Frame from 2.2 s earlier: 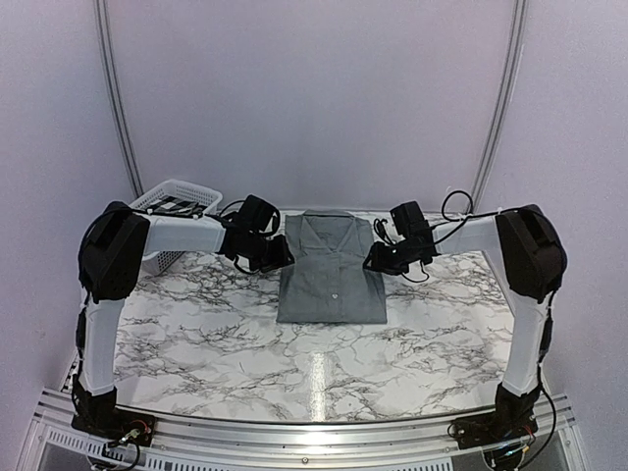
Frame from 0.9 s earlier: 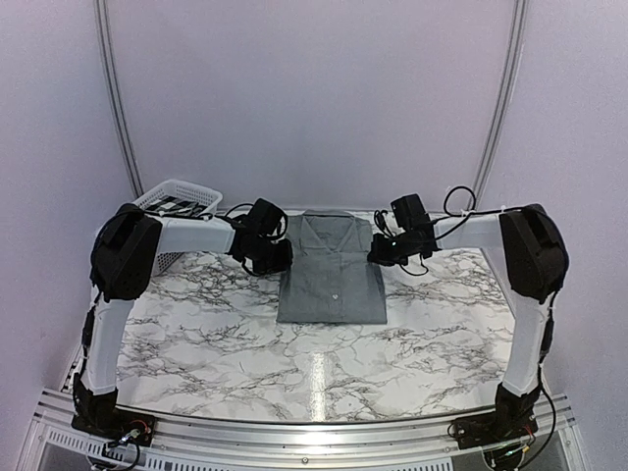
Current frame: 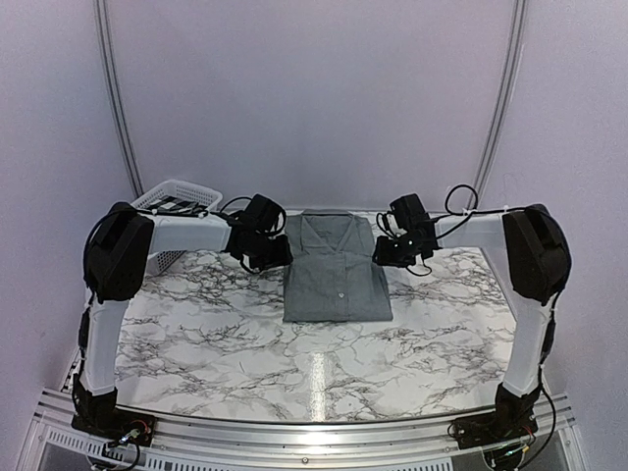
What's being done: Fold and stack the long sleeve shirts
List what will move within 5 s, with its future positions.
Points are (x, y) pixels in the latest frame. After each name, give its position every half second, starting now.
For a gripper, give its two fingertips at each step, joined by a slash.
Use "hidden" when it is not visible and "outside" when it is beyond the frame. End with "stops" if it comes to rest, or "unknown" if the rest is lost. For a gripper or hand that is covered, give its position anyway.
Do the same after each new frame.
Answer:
robot's left gripper: (279, 262)/(291, 260) (270, 264)/(282, 261) (275, 298)/(287, 294) (278, 315)/(290, 311) (281, 320)/(291, 316) stops
robot's right gripper: (372, 259)/(383, 260) (335, 256)/(336, 256) (331, 271)/(332, 271) (333, 264)/(335, 264) (338, 256)/(340, 256) (375, 277)/(378, 277) (386, 314)/(392, 315) stops

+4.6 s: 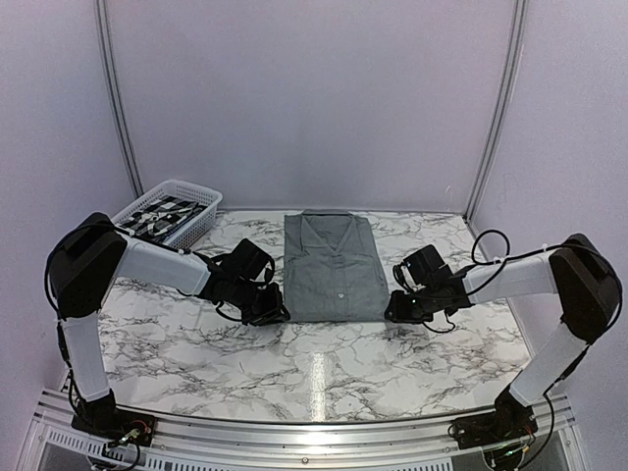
grey long sleeve shirt: (336, 268) (336, 268) (336, 268) (335, 269) (333, 272) (330, 281) (326, 282) (325, 265) (325, 288) (329, 310) (326, 288)
robot's left gripper: (284, 320)/(289, 318) (284, 320)/(289, 318) (284, 320)/(289, 318) (285, 320)/(288, 319) (284, 322)/(284, 322) (277, 329)/(277, 329) (275, 297)/(275, 297) (286, 243)/(286, 243) (281, 266)/(281, 266) (274, 277)/(274, 277) (274, 258)/(274, 258)
robot's right gripper: (386, 315)/(396, 315) (385, 316)/(395, 316) (383, 317)/(393, 317) (384, 318)/(389, 319) (387, 318)/(387, 318) (386, 321)/(386, 321) (385, 286)/(385, 286) (365, 239)/(365, 239) (368, 263)/(368, 263) (378, 273)/(378, 273) (373, 256)/(373, 256)

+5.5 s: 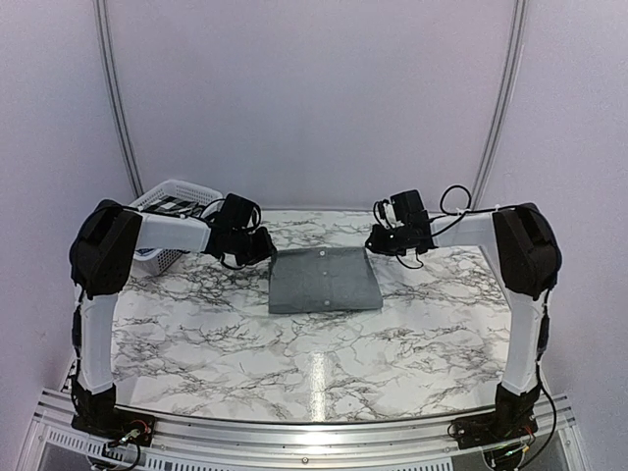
grey long sleeve shirt: (324, 281) (324, 281) (324, 281) (324, 283) (324, 283) (324, 283) (324, 283) (324, 283) (324, 282) (305, 285) (288, 286)
robot's left gripper: (268, 254)/(275, 251) (257, 246)/(272, 240) (296, 287)/(304, 284) (292, 300)/(298, 298) (289, 300)/(295, 298) (266, 286)/(275, 282) (263, 285)/(278, 280) (267, 286)/(281, 283) (273, 284)/(279, 283) (252, 287)/(252, 287) (246, 272)/(246, 272)
robot's right gripper: (367, 245)/(373, 246) (359, 233)/(366, 234) (325, 284)/(328, 283) (328, 298)/(332, 297) (360, 307)/(364, 307) (367, 299)/(373, 300) (370, 294)/(380, 296) (372, 292)/(382, 293) (373, 292)/(383, 294) (371, 292)/(382, 293) (313, 278)/(320, 278)

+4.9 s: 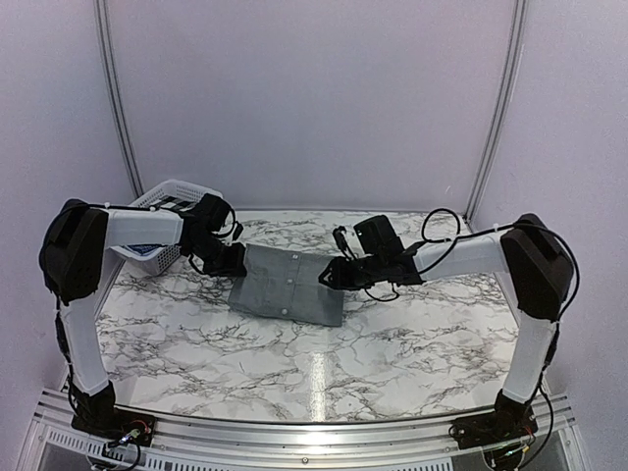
grey long sleeve shirt: (289, 286) (288, 286) (282, 284) (266, 273) (250, 262) (234, 252) (295, 276) (333, 290) (333, 290) (330, 293) (320, 308)
robot's left gripper: (245, 273)/(245, 273) (244, 272)/(244, 272) (238, 268)/(238, 268) (234, 258)/(234, 258) (229, 244)/(229, 244) (225, 214)/(225, 214) (353, 258)/(368, 254) (332, 250)/(358, 244) (268, 271)/(295, 268) (280, 293)/(302, 286) (263, 313)/(288, 305)
robot's right gripper: (320, 279)/(327, 280) (293, 279)/(298, 280) (302, 282)/(307, 283) (319, 289)/(323, 289) (307, 293)/(309, 293) (264, 287)/(267, 288) (378, 266)/(393, 272) (389, 286)/(408, 292) (378, 284)/(395, 289) (365, 275)/(381, 280) (360, 299)/(377, 301)

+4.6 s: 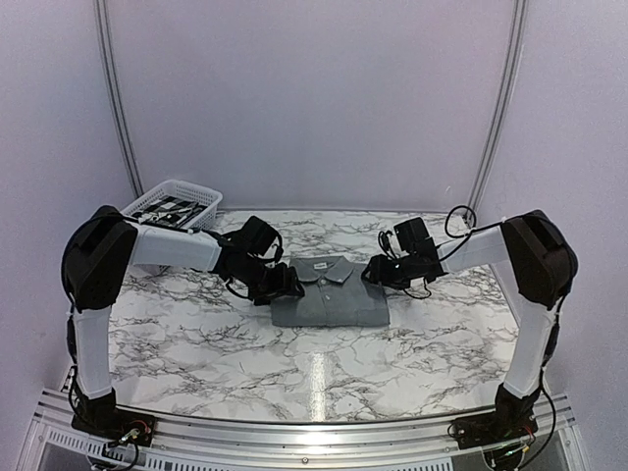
grey long sleeve shirt: (330, 293) (316, 313) (316, 313) (316, 313) (316, 313) (316, 313) (316, 313) (316, 313) (320, 306) stops
robot's left gripper: (282, 301)/(304, 294) (259, 310)/(285, 303) (250, 294)/(270, 288) (256, 295)/(270, 291) (256, 293)/(271, 289) (254, 293)/(269, 289) (256, 296)/(268, 293) (267, 290)/(267, 290) (275, 275)/(275, 275) (292, 256)/(292, 256) (276, 266)/(285, 264)
robot's right gripper: (362, 277)/(377, 281) (362, 298)/(381, 300) (362, 282)/(377, 283) (361, 290)/(372, 290) (361, 291)/(371, 291) (359, 292)/(368, 292) (359, 290)/(363, 290) (361, 289)/(361, 289) (367, 268)/(367, 268) (381, 277)/(381, 277) (383, 288)/(388, 288)

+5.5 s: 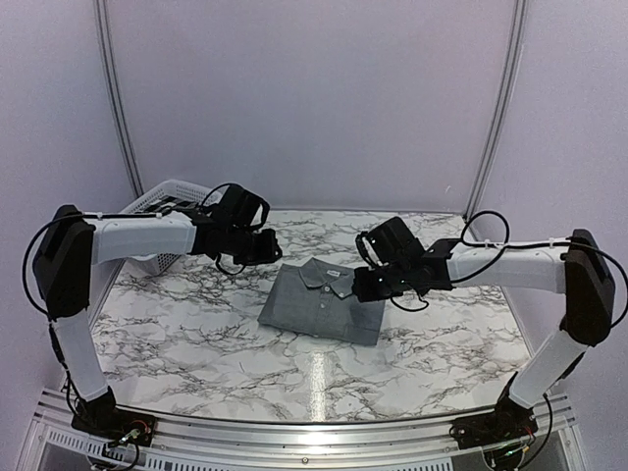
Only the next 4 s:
grey long sleeve shirt: (323, 303) (322, 305) (322, 305) (322, 305) (324, 302) (346, 286) (383, 265) (406, 253) (429, 242)
robot's left gripper: (275, 256)/(281, 255) (280, 315)/(283, 315) (275, 305)/(282, 305) (260, 292)/(268, 290) (257, 291)/(265, 289) (256, 287)/(263, 285) (259, 277)/(266, 276) (263, 270)/(270, 268) (264, 269)/(271, 267)
robot's right gripper: (353, 290)/(358, 289) (356, 341)/(359, 341) (372, 307)/(387, 309) (375, 312)/(390, 315) (369, 304)/(374, 306) (386, 280)/(386, 280) (425, 246)/(425, 246) (465, 235)/(465, 235) (467, 230)/(468, 230)

